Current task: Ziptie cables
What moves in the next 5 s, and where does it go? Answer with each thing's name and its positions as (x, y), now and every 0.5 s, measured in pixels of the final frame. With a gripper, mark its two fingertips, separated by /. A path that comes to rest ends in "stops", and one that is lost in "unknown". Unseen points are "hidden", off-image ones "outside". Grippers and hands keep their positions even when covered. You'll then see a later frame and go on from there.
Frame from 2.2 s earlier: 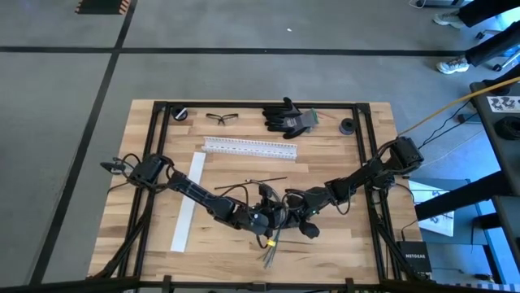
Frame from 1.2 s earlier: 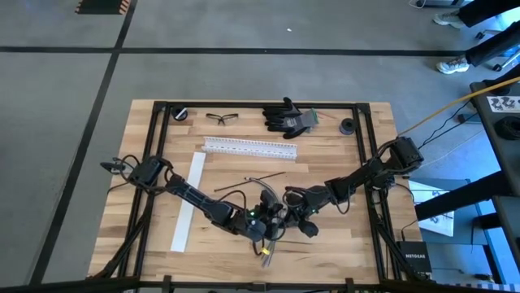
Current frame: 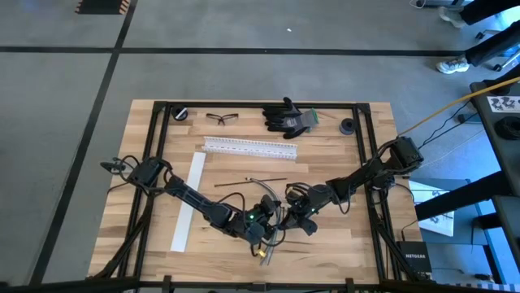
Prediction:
robot's left gripper: (281, 202)/(281, 202) (279, 202)/(279, 202) (277, 201)/(277, 201) (275, 206)/(275, 206) (277, 204)/(277, 204) (278, 206)/(277, 209) (278, 209)/(276, 213) (276, 208)/(275, 213) (276, 200)/(277, 207) (281, 207)/(281, 208) (278, 211)/(278, 211)
robot's right gripper: (279, 229)/(279, 229) (276, 225)/(276, 225) stops

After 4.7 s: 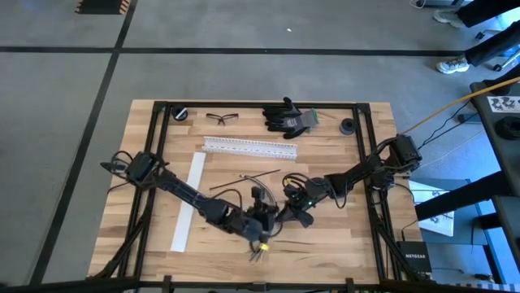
black zip tie: (275, 220) (276, 220) (277, 221) (280, 221) (280, 218) (277, 214) (279, 212) stops
robot's right gripper: (276, 222)/(276, 222) (276, 221)/(276, 221) (276, 221)/(276, 221) (291, 237)/(286, 232) (282, 227)/(278, 220) (282, 215)/(279, 207) (289, 209)/(286, 200) (286, 215)/(281, 206) stops

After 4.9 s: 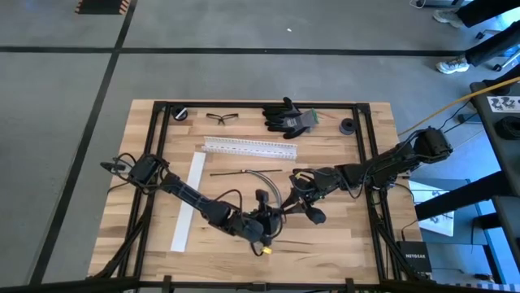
robot's right gripper: (284, 214)/(282, 210) (283, 213)/(281, 209) (284, 214)/(282, 210) (283, 215)/(283, 215) (279, 207)/(279, 207) (281, 198)/(281, 198) (291, 199)/(291, 196) (282, 215)/(280, 207) (280, 213)/(279, 212) (276, 199)/(276, 199) (293, 197)/(293, 195)

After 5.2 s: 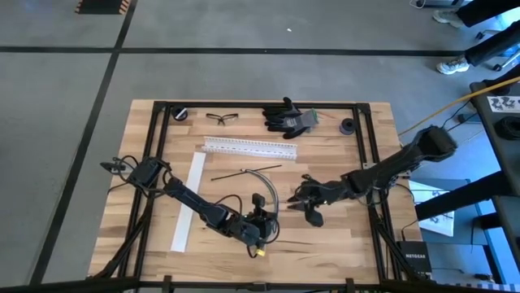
robot's right gripper: (288, 208)/(287, 203) (277, 218)/(276, 212) (275, 215)/(275, 215) (277, 201)/(277, 201) (300, 175)/(300, 175) (297, 210)/(297, 204) (280, 225)/(278, 217) (275, 223)/(274, 220) (274, 219)/(274, 219) stops

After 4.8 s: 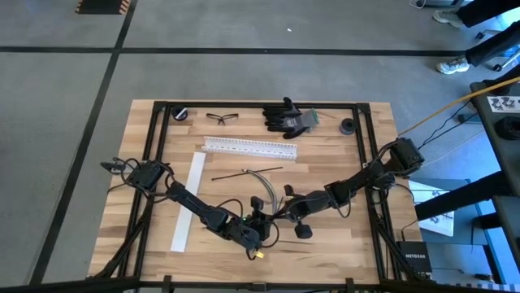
robot's right gripper: (273, 217)/(273, 217) (273, 217)/(273, 217) (273, 217)/(273, 217) (273, 218)/(273, 218) (270, 220)/(270, 220) (284, 203)/(284, 203) (294, 204)/(294, 202) (292, 223)/(292, 213) (277, 223)/(275, 213) (273, 223)/(273, 222) (279, 207)/(279, 207)

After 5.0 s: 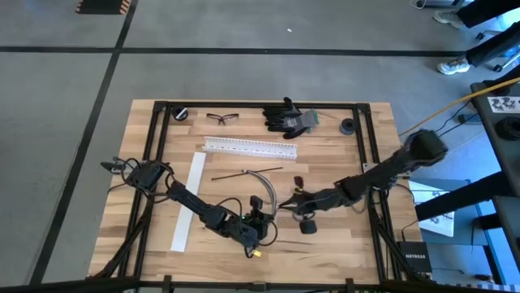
black zip tie: (278, 209) (283, 202) (282, 199) (279, 214) stops
robot's left gripper: (271, 219)/(271, 219) (273, 217)/(273, 217) (274, 217)/(274, 217) (274, 216)/(274, 216) (270, 222)/(270, 222) (273, 221)/(273, 221) (273, 221)/(273, 221) (272, 219)/(271, 224) (271, 225)/(272, 233) (277, 217)/(279, 224) (272, 221)/(274, 228)
robot's right gripper: (279, 207)/(279, 207) (294, 210)/(294, 206) (277, 223)/(276, 216) (275, 215)/(275, 215) (287, 207)/(287, 207) (287, 221)/(287, 217) (274, 222)/(273, 216) stops

